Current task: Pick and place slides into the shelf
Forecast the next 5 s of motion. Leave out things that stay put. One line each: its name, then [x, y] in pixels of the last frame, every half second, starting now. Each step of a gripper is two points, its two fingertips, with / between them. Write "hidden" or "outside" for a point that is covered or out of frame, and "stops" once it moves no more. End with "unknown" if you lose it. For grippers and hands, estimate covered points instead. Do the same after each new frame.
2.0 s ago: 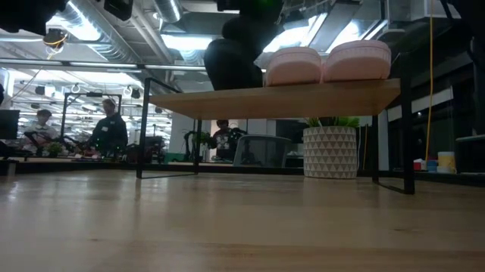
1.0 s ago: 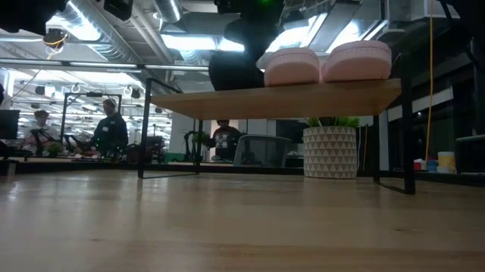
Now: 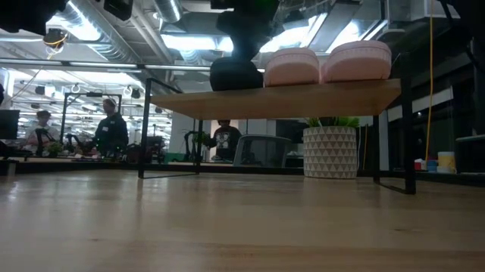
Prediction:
robot's left gripper: outside outside outside [153, 5]/outside [151, 3]/[147, 1] [157, 8]/[155, 6] [197, 41]/[197, 41] [221, 80]/[221, 80] [211, 88]/[211, 88] [208, 90]/[208, 90] [213, 94]/[213, 94]
robot's right gripper: [232, 64]/[238, 61] [221, 16]/[227, 15] [245, 21]/[245, 21] [272, 6]/[272, 6] [238, 38]/[238, 38] outside outside outside [368, 6]/[368, 6] [421, 24]/[421, 24] [421, 53]/[421, 53]

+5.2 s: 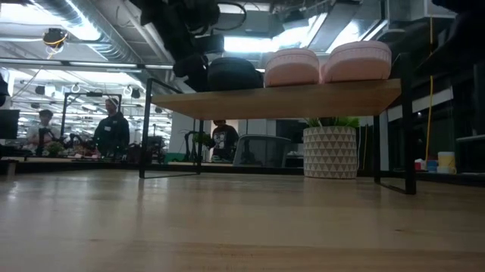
robot's left gripper: [214, 99]/[214, 99] [219, 102]/[219, 102] [226, 104]/[226, 104] [223, 106]/[223, 106] [226, 105]/[226, 105] [231, 101]/[231, 101] [218, 91]/[218, 91] [205, 9]/[205, 9] [166, 4]/[166, 4] outside outside
robot's right gripper: [414, 63]/[414, 63] [400, 63]/[400, 63] [400, 63]/[400, 63] [411, 64]/[411, 64] [412, 83]/[412, 83] [409, 74]/[409, 74] [411, 71]/[411, 71] outside outside outside outside

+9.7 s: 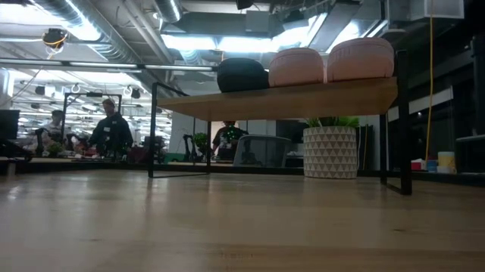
black slide sandal: hidden hidden hidden hidden hidden hidden hidden [9, 110] [39, 92] [88, 63] [138, 34]

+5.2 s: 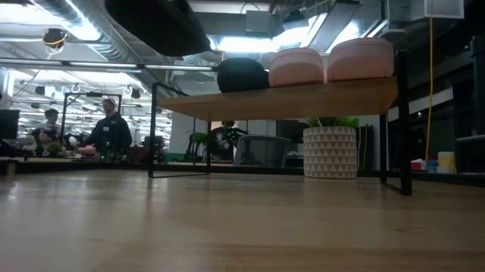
black slide sandal: [158, 23] [170, 32] [182, 41] [192, 59] [190, 73] [185, 77] stops
robot's left gripper: [163, 7]/[163, 7] [181, 18]/[181, 18] [190, 28]/[190, 28] [198, 48]/[198, 48] [199, 65]/[199, 65] [204, 69]/[204, 69] [210, 72]/[210, 72] [211, 73]/[211, 74] [212, 72]/[213, 74] [211, 56]/[212, 59] outside

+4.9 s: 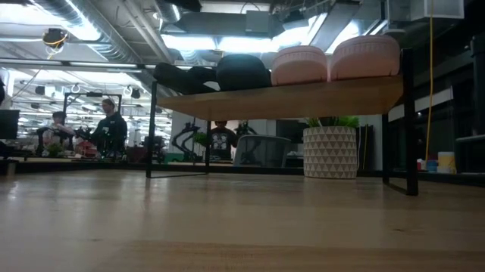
robot's left gripper: [198, 10]/[199, 9] outside outside outside [106, 11]/[89, 2] [110, 42]/[92, 34] [114, 51]/[97, 44] stops
robot's right gripper: outside outside outside outside outside outside [420, 7]/[419, 8] [429, 13]/[425, 15] [429, 18]/[425, 20] [421, 15]/[417, 17] [428, 29]/[424, 30]

